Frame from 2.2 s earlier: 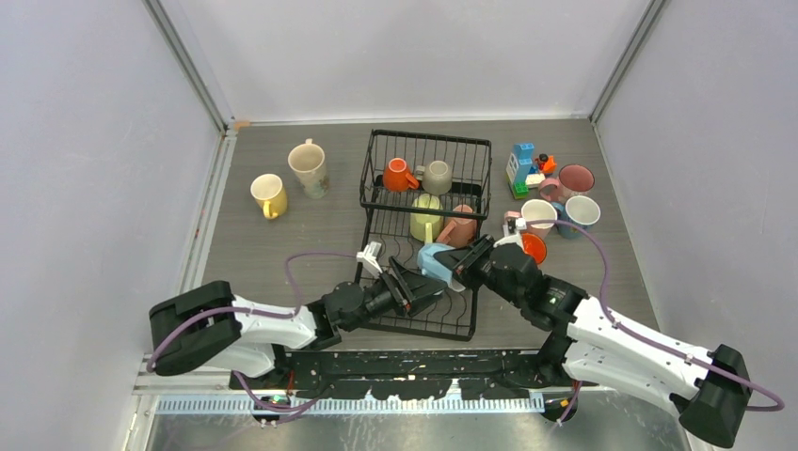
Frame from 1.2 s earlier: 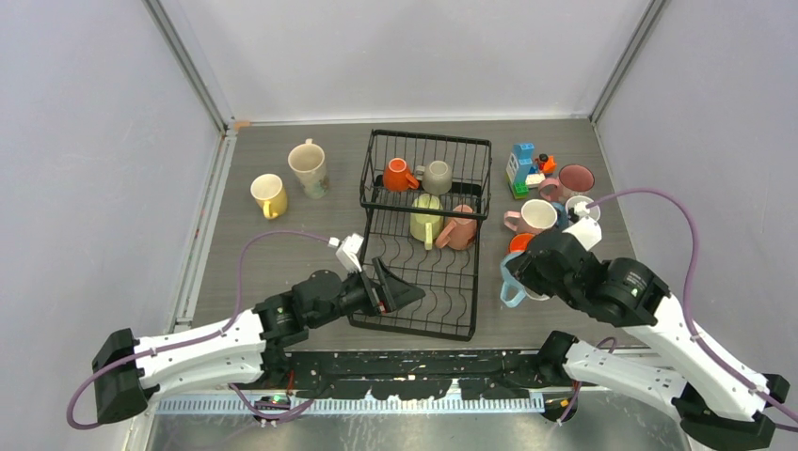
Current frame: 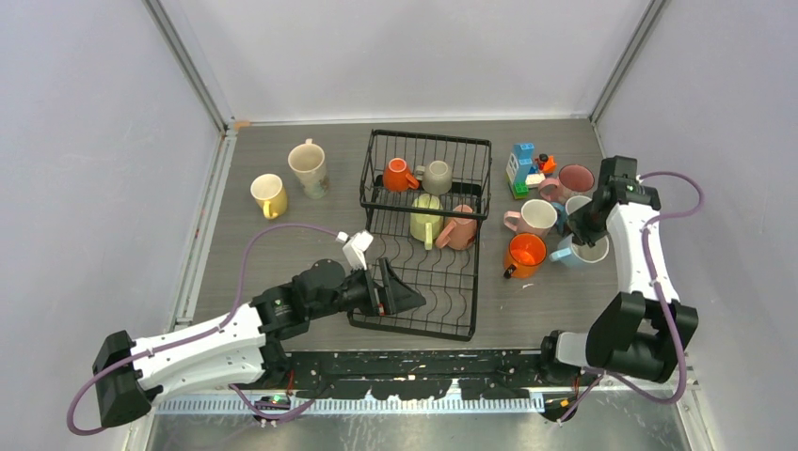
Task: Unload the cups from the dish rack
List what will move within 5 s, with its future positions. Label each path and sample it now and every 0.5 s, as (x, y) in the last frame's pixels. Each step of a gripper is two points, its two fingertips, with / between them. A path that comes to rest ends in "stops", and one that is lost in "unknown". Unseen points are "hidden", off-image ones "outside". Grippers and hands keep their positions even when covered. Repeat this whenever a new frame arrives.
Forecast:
robot's left gripper: (403, 301)/(424, 299) (403, 301)/(424, 299) (402, 300)/(421, 298) (401, 301)/(420, 299) (393, 299)/(416, 298) (388, 273)/(418, 277) (396, 258)/(429, 264) (408, 249)/(433, 252) (415, 244)/(432, 246) (418, 242)/(433, 244) (426, 240)/(434, 241)
robot's right gripper: (567, 236)/(570, 240) (563, 234)/(566, 238) (563, 235)/(566, 240) (561, 230)/(571, 243) (566, 208)/(590, 240) (570, 207)/(595, 242) (564, 217)/(589, 252) (561, 223)/(586, 257) (559, 225)/(584, 259) stops

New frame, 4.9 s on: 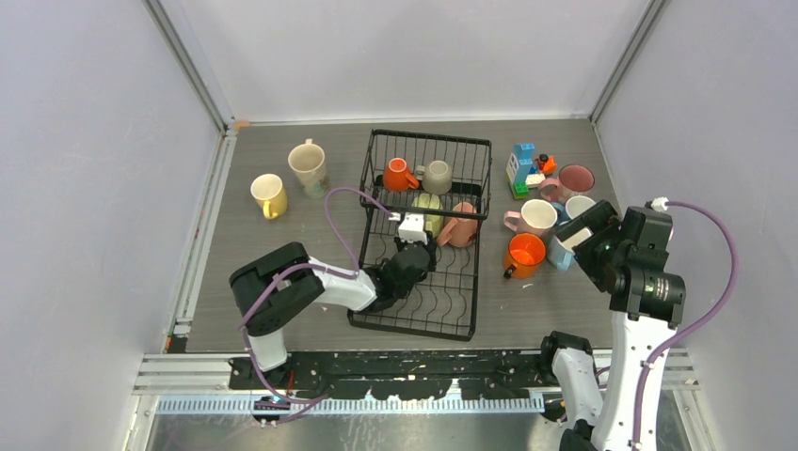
pale yellow-green mug: (426, 219) (408, 221) (403, 232) (399, 239) (393, 249) (390, 255) stops
robot's left gripper: (425, 240)/(434, 241) (424, 242)/(429, 243) (420, 250)/(424, 251) (416, 264)/(420, 265) (409, 276)/(413, 278) (398, 283)/(407, 285) (387, 284)/(403, 286) (379, 282)/(397, 282) (378, 282)/(394, 283) (379, 278)/(394, 279) (383, 277)/(392, 278)

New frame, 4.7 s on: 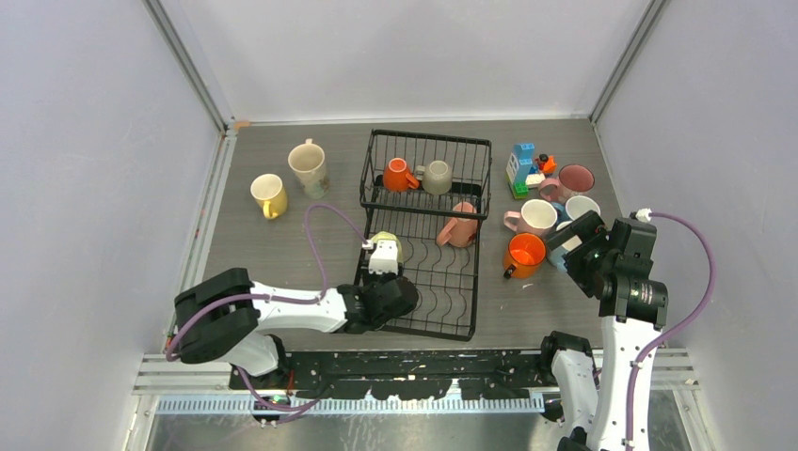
pale yellow-green mug: (387, 253) (389, 251) (392, 252) (397, 257) (404, 261) (413, 262) (422, 262) (426, 261) (431, 258) (438, 270) (454, 279)
robot's left gripper: (380, 278)/(393, 279) (384, 275)/(390, 276) (387, 277)/(392, 278) (391, 283)/(396, 284) (399, 291)/(404, 291) (416, 290)/(420, 289) (431, 290)/(435, 288) (440, 289)/(442, 286) (447, 282)/(448, 278) (451, 296)/(454, 275) (432, 302)/(443, 284)
robot's right gripper: (546, 238)/(570, 269) (546, 238)/(570, 269) (539, 239)/(563, 270) (514, 241)/(540, 268) (477, 251)/(506, 272) (453, 258)/(479, 278) (433, 256)/(452, 276) (432, 250)/(441, 264) (439, 252)/(441, 255) (439, 259)/(441, 260) (452, 261)/(454, 263)

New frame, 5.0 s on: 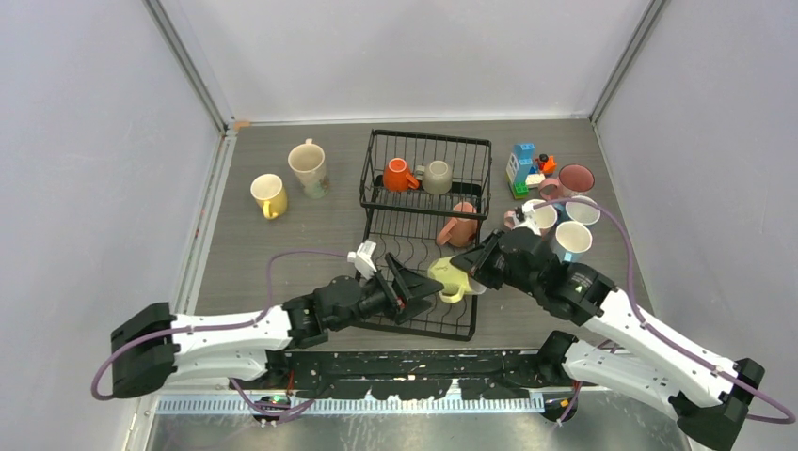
pale yellow-green mug: (455, 279) (514, 305) (547, 312) (546, 301) (545, 294) (547, 288) stops
robot's left gripper: (430, 302)/(441, 284) (405, 303)/(424, 292) (402, 304)/(424, 295) (402, 304)/(423, 295) (401, 304)/(422, 295) (401, 304)/(422, 295) (400, 306)/(422, 297) (401, 306)/(423, 298) (403, 304)/(428, 300) (406, 277)/(433, 283) (417, 260)/(444, 277)
robot's right gripper: (454, 262)/(456, 263) (515, 283)/(517, 284) (536, 294)/(539, 295) (535, 285)/(538, 286) (533, 276)/(535, 277) (537, 271)/(539, 273) (535, 270)/(540, 274) (531, 264)/(551, 279) (525, 247)/(556, 273) (524, 232)/(556, 260) (523, 233)/(554, 261)

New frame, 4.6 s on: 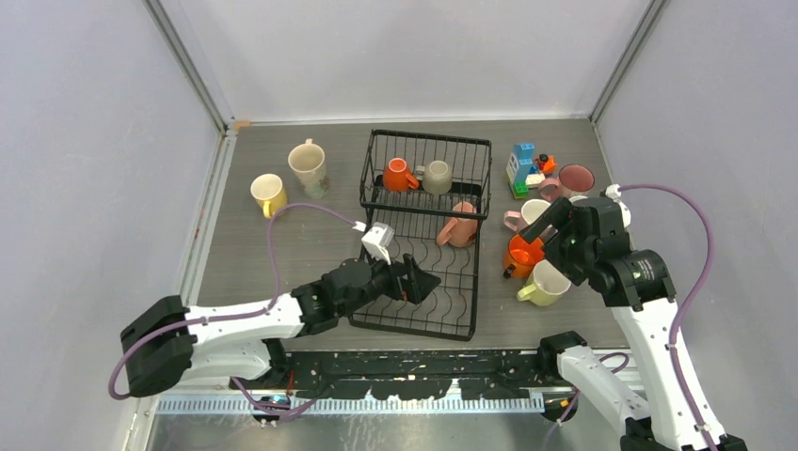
salmon pink mug: (459, 227) (459, 227) (459, 227) (459, 227) (459, 227) (459, 227) (458, 228) (454, 236) (448, 251) (437, 263) (425, 259)
robot's left gripper: (411, 268)/(439, 278) (420, 259)/(446, 277) (427, 242)/(451, 257) (429, 233)/(448, 245) (440, 230)/(454, 240) (443, 231)/(451, 237) (446, 235)/(450, 238) (441, 244)/(445, 247) (435, 260)/(439, 263) (431, 270)/(435, 273) (425, 259)/(429, 260)
robot's right gripper: (524, 232)/(555, 260) (524, 234)/(554, 262) (524, 235)/(555, 263) (523, 235)/(554, 262) (523, 236)/(555, 263) (523, 236)/(555, 263) (523, 238)/(555, 265) (521, 240)/(553, 267) (514, 247)/(544, 273) (505, 256)/(533, 281) (501, 252)/(528, 275)

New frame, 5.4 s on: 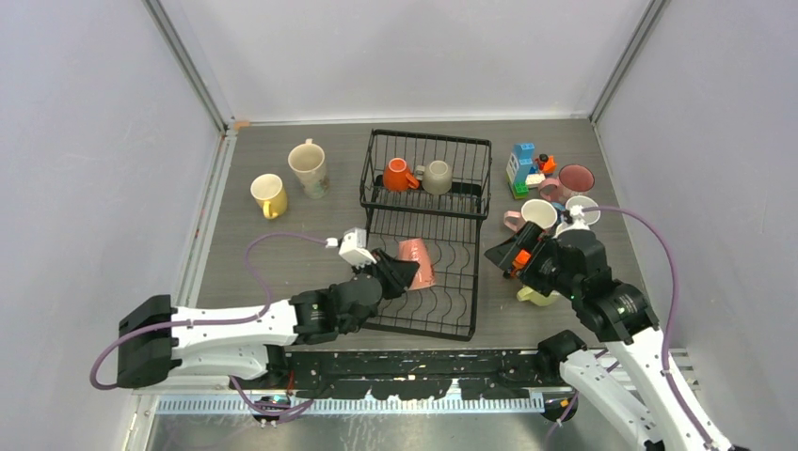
salmon pink mug: (415, 264) (398, 274) (393, 275) (394, 273) (400, 267) (404, 263) (408, 266) (417, 264) (430, 251) (446, 225) (481, 183)
robot's left gripper: (412, 263)/(416, 262) (393, 270)/(396, 267) (381, 268)/(382, 263) (383, 265)/(384, 260) (397, 257)/(397, 252) (400, 252)/(399, 247) (400, 246)/(399, 241) (401, 260)/(398, 236) (384, 256)/(390, 230) (369, 260)/(387, 242) (358, 259)/(381, 245)
robot's right gripper: (487, 253)/(515, 271) (452, 264)/(483, 269) (433, 272)/(460, 268) (418, 277)/(440, 271) (413, 272)/(430, 267) (419, 264)/(429, 262) (424, 265)/(425, 265) (439, 265)/(441, 265) (452, 262)/(454, 262) (462, 241)/(465, 241) (506, 187)/(509, 188)

